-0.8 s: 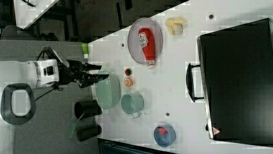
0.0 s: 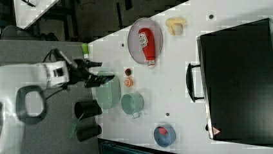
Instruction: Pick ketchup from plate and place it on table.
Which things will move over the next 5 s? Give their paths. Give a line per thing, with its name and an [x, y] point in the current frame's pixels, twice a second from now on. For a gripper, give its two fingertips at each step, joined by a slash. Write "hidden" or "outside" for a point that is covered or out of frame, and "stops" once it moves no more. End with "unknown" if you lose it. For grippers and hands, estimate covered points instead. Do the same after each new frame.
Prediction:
red ketchup bottle: [148, 46] [148, 46] [148, 46] [147, 45] [147, 45] [145, 47] [142, 51] [141, 57] [147, 69] [153, 82] [158, 92]
black robot gripper: [102, 64]/[114, 77] [118, 59]/[130, 66] [134, 54]/[145, 55] [140, 50]/[150, 49] [142, 47]/[153, 45] [140, 48]/[151, 46] [138, 50]/[149, 49] [138, 55]/[149, 55] [143, 68]/[155, 69] [149, 81]/[160, 83] [152, 90]/[164, 93]

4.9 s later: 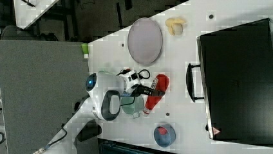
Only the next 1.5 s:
red ketchup bottle: [157, 92] [162, 92] [165, 93] [165, 93]
black robot gripper: [153, 91]/[165, 94] [150, 85]/[163, 90] [137, 78]/[150, 87] [109, 72]/[120, 87]

